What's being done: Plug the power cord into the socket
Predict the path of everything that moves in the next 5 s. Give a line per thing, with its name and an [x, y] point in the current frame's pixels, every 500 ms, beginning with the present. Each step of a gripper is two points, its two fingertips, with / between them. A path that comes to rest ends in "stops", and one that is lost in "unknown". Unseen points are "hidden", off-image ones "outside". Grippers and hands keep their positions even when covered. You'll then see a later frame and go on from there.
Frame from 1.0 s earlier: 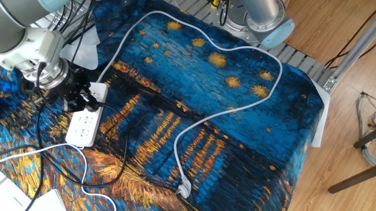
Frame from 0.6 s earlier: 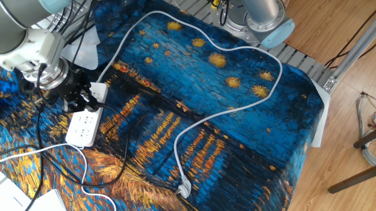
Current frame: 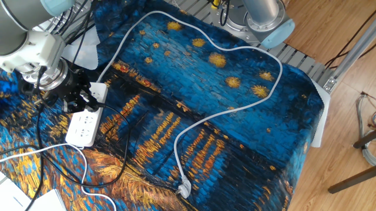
white power strip: [86, 114] [82, 116] [78, 118] stops
black power plug: [92, 106] [88, 108] [85, 110] stops
gripper: [88, 105]/[87, 111] [86, 106]/[84, 111] [86, 102]/[81, 114] [86, 101]/[81, 113] [77, 107]/[70, 115] [74, 105]/[65, 110] [84, 93]/[71, 99] [83, 91]/[71, 92] [77, 93]/[64, 90] [80, 101]/[66, 95] [82, 116]/[69, 109]

